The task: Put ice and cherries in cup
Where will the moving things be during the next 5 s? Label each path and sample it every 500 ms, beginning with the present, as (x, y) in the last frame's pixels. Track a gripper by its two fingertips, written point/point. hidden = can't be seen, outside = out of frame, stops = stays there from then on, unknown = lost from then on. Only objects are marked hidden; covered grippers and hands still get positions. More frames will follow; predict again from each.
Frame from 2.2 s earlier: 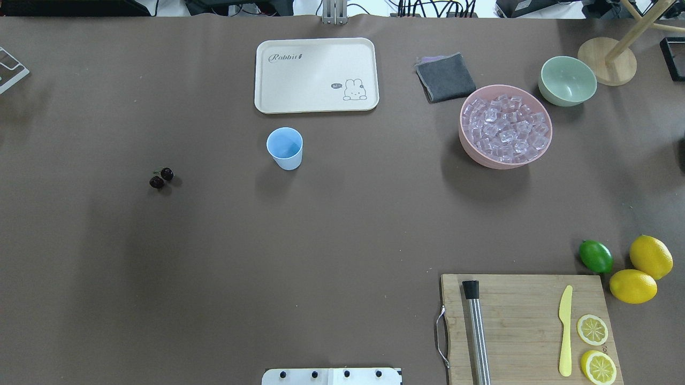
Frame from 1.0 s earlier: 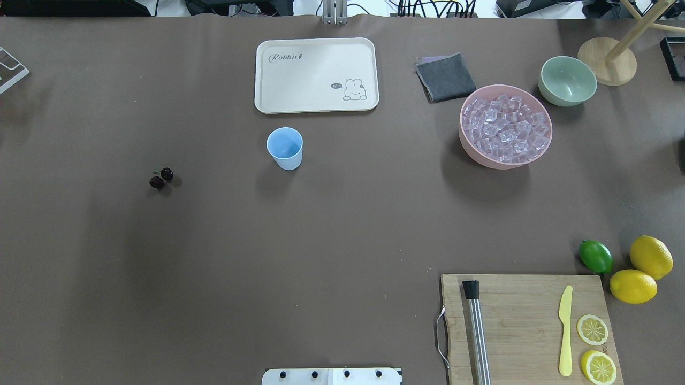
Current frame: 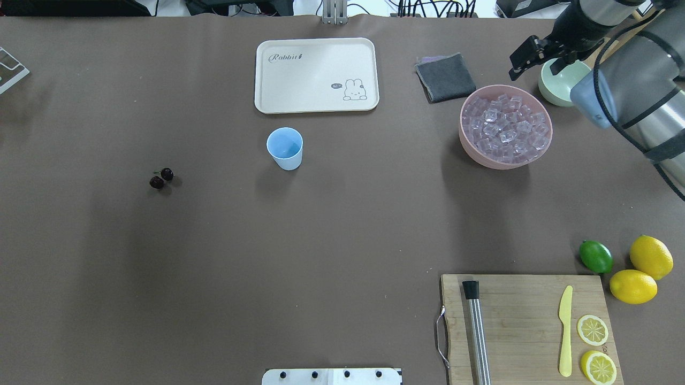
clear ice cube: (497, 122) (497, 122) (497, 122) (497, 122) (497, 122) (497, 122) (492, 121) (467, 113) (441, 104) (383, 104) (305, 127)
robot's right gripper: (511, 77)/(549, 72) (476, 98)/(511, 91) (471, 113)/(505, 104) (474, 119)/(507, 110) (478, 121)/(510, 112) (486, 122)/(503, 117) (490, 119)/(501, 116) (495, 107)/(504, 105) (472, 99)/(482, 97) (379, 102)/(390, 102) (299, 124)/(311, 124)

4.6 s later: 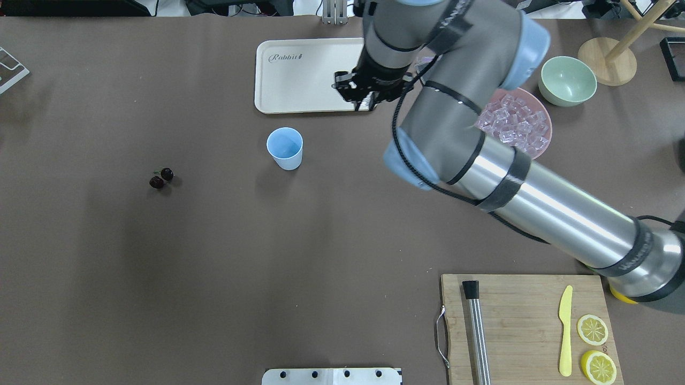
clear ice cube: (364, 106) (304, 127) hidden hidden hidden (286, 153) stops
robot's right gripper: (360, 106)/(372, 106) (290, 124)/(302, 124) (278, 120)/(289, 120) (278, 130)/(291, 130) (269, 116)/(310, 117) (366, 71)/(408, 64) (468, 81)/(505, 67) (488, 106)/(521, 91) (483, 118)/(515, 103) (481, 124)/(511, 109) (484, 125)/(511, 111)

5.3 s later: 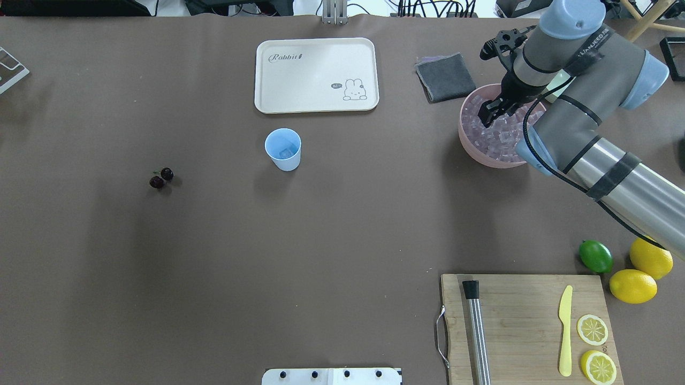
clear ice cube: (497, 120) (498, 121) (496, 118) (490, 98) (378, 90) hidden hidden hidden (287, 151) stops
robot's right gripper: (485, 124)/(509, 111) (489, 121)/(501, 115) (490, 117)/(498, 113) (483, 99)/(492, 95) (373, 89)/(384, 87) (279, 115)/(290, 114) (278, 135)/(288, 133) (273, 137)/(289, 135) (302, 97)/(347, 97) (421, 81)/(463, 85) (475, 107)/(514, 105)

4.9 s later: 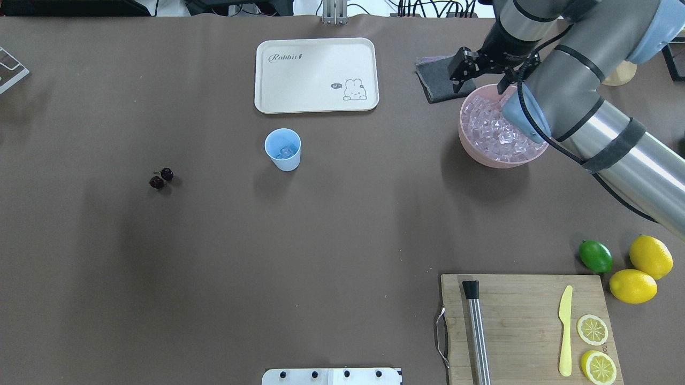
clear ice cube: (507, 136) (507, 136) (507, 136) (507, 136) (508, 136) (508, 137) (499, 136) (441, 125) (361, 123) (311, 129) hidden
robot's right gripper: (470, 99)/(510, 98) (488, 124)/(523, 119) (491, 133)/(522, 127) (491, 136)/(517, 131) (489, 140)/(513, 135) (498, 140)/(508, 138) (502, 132)/(512, 130) (462, 116)/(473, 115) (345, 123)/(357, 123) (289, 135)/(301, 136) (282, 139)/(294, 139)

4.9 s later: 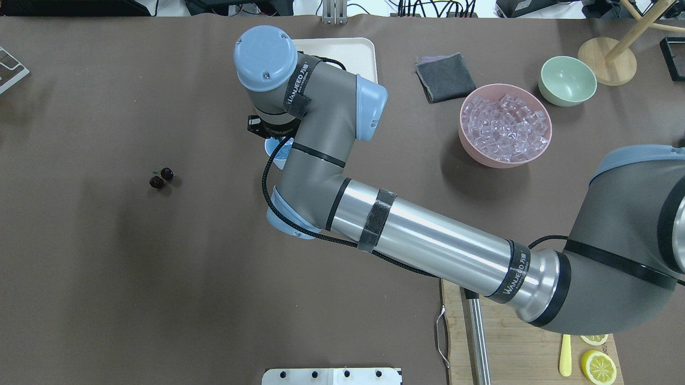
robot's left gripper: outside outside outside outside outside/(21, 95) (16, 84)/(49, 98) (55, 106)/(88, 118) (109, 140)/(138, 149) (152, 164)/(183, 173) (155, 165)/(181, 172) (156, 170)/(180, 176)
robot's right gripper: (284, 138)/(296, 138) (279, 141)/(291, 141) (280, 142)/(297, 142) (287, 114)/(329, 115) (417, 96)/(458, 95) (581, 99)/(621, 97) (659, 120)/outside outside outside outside outside

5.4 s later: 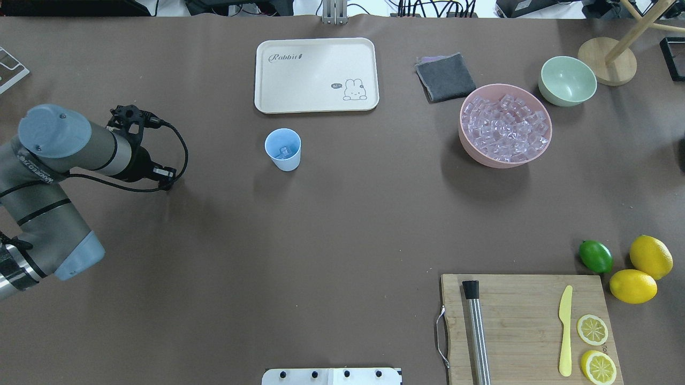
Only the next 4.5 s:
pair of dark cherries: (167, 181) (193, 168) (253, 153) (279, 144) (285, 148) stops
robot's left gripper: (165, 174)/(175, 177) (177, 169)/(183, 171) (250, 146)/(257, 147) (280, 139)/(287, 140) (277, 136)/(285, 137) (233, 135)/(270, 139) (58, 109)/(98, 114) outside outside outside

